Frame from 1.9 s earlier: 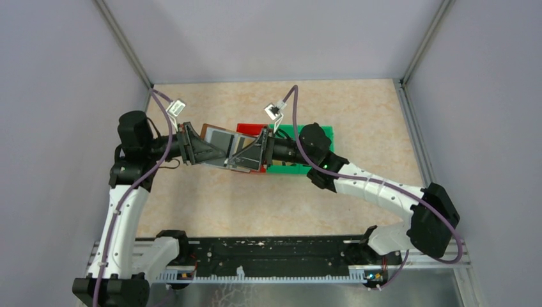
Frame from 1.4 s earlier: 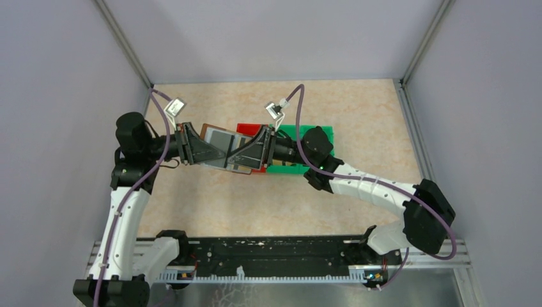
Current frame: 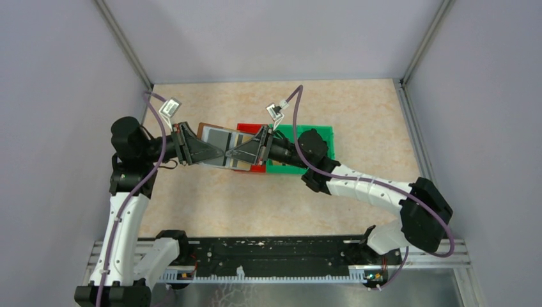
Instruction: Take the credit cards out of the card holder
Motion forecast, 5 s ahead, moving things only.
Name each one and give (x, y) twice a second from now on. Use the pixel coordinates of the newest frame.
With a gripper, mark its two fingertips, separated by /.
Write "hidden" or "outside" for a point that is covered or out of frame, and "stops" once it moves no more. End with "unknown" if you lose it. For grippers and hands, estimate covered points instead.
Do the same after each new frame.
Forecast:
black card: (219, 145) (221, 147) (222, 147) (224, 147) (227, 147) (230, 148) (244, 149) (259, 149) (277, 148) (313, 143) (318, 150)
robot's right gripper: (225, 153)/(225, 153) (228, 153)/(228, 152) (231, 153)/(231, 153) (233, 154)/(234, 154) (227, 151)/(227, 151) (235, 151)/(235, 151) (235, 151)/(235, 150) (231, 149)/(231, 149) (277, 145)/(277, 145) (312, 140)/(312, 140) (316, 144)/(316, 144)

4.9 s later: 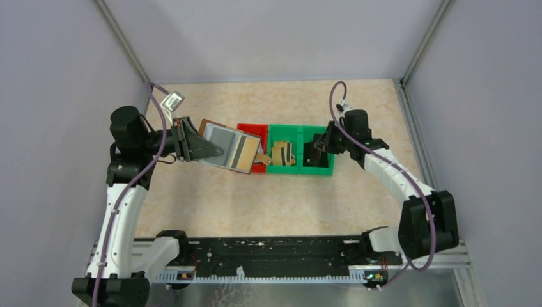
brown card holder: (229, 147) (229, 146) (228, 143) (225, 131) (222, 126) (220, 133) (221, 159) stops
gold card with stripe: (246, 153) (246, 153) (245, 149) (244, 135) (242, 128) (240, 132) (231, 148) (228, 147) (224, 147) (222, 145) (222, 142)
robot's left gripper: (223, 150)/(223, 151) (223, 149)/(223, 150) (223, 147)/(222, 148) (222, 133)/(222, 134) (219, 130)/(219, 131) (217, 127)/(219, 133) (218, 141)/(219, 152) (221, 160)/(220, 165) (222, 161)/(222, 161) (221, 146)/(221, 146) (221, 144)/(221, 145)
robot's right gripper: (316, 145)/(316, 145) (311, 147)/(313, 147) (304, 129)/(317, 131) (266, 144)/(272, 136) (241, 145)/(243, 143) (235, 135)/(235, 135) (237, 165)/(237, 164) (230, 168)/(231, 167) (228, 165)/(231, 158) (234, 146)/(234, 142) (227, 148)/(227, 147)

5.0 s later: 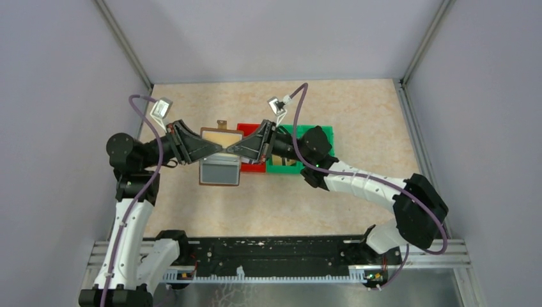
brown card holder: (221, 157) (234, 175) (232, 177) (231, 177) (231, 174) (235, 170) (236, 171) (234, 168) (232, 162) (231, 159) (231, 157)
gold card with stripe: (222, 142) (225, 165) (222, 168) (220, 168) (221, 164) (222, 158) (222, 163) (221, 164) (222, 160) (221, 158) (221, 156)
robot's left gripper: (221, 144)/(221, 146) (223, 158)/(223, 161) (224, 163)/(223, 165) (223, 165)/(223, 165) (223, 158)/(223, 158) (224, 159)/(223, 163) (224, 161)/(222, 164) (223, 163)/(223, 163) (223, 155)/(223, 155) (223, 152)/(223, 152) (223, 150)/(223, 150)
robot's right gripper: (227, 148)/(227, 148) (232, 167)/(232, 167) (226, 171)/(227, 171) (228, 172)/(228, 172) (230, 174)/(230, 172) (230, 167)/(230, 166) (231, 168)/(231, 167) (231, 170)/(231, 169) (256, 133)/(260, 129) (244, 158)/(246, 154) (229, 165)/(230, 163)

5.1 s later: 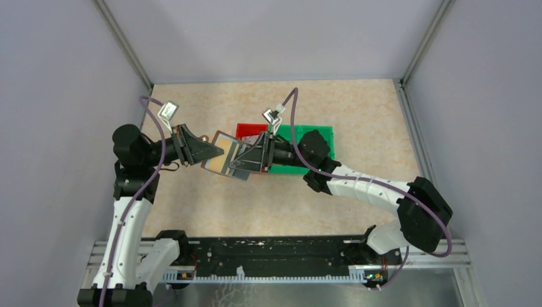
gold card with stripe: (221, 155) (220, 155) (223, 157) (227, 159) (227, 159) (227, 159) (232, 162) (246, 164) (270, 153) (278, 150) (279, 152)
robot's right gripper: (229, 164)/(229, 163) (225, 161)/(225, 161) (228, 162)/(228, 162) (231, 164)/(231, 164) (233, 167)/(232, 166) (227, 163)/(227, 163) (231, 166)/(231, 166) (245, 168)/(245, 168) (274, 150)/(274, 150) (280, 154)/(280, 154) (280, 156)/(280, 156)

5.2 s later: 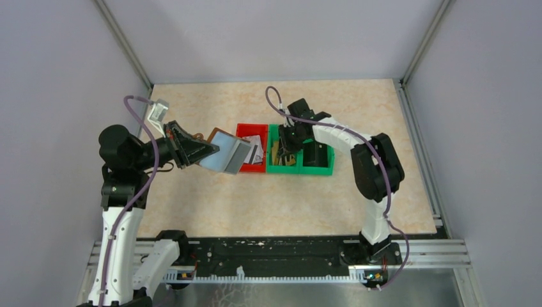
brown card holder: (225, 151) (224, 152) (228, 163) (229, 175) (234, 161) (239, 147) (241, 138) (239, 140) stops
robot's left gripper: (218, 146)/(218, 146) (218, 147)/(218, 147) (222, 158)/(222, 158) (221, 170)/(221, 170) (222, 160)/(220, 175) (220, 157)/(220, 175) (220, 166)/(220, 172) stops
robot's right gripper: (278, 156)/(281, 156) (275, 136)/(286, 134) (247, 153)/(252, 130) (230, 178)/(229, 163) (225, 172)/(225, 171) (246, 136)/(246, 136) (244, 133)/(244, 133) (243, 133)/(243, 133) stops

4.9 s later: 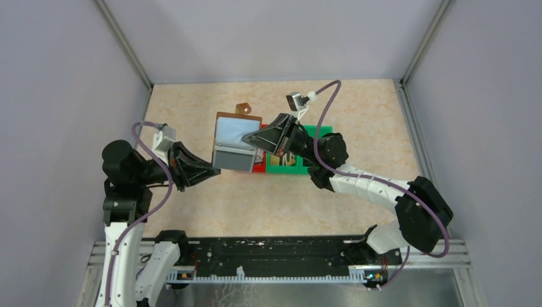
brown card holder: (237, 142) (237, 143) (232, 152) (231, 153) (231, 149) (231, 146) (231, 144) (231, 143) (231, 142) (230, 142) (231, 148)
robot's left gripper: (220, 169)/(220, 169) (220, 168)/(220, 168) (220, 168)/(220, 169) (220, 169)/(220, 170) (220, 166)/(222, 178) (221, 170)/(222, 191) (221, 156)/(224, 169) (222, 166)/(220, 173) (222, 165)/(221, 169) stops
robot's right gripper: (242, 137)/(242, 137) (243, 137)/(242, 137) (236, 145)/(236, 145) (235, 148)/(235, 148) (235, 140)/(235, 140) (238, 138)/(238, 138) (242, 135)/(242, 135) (237, 136)/(237, 135) stops

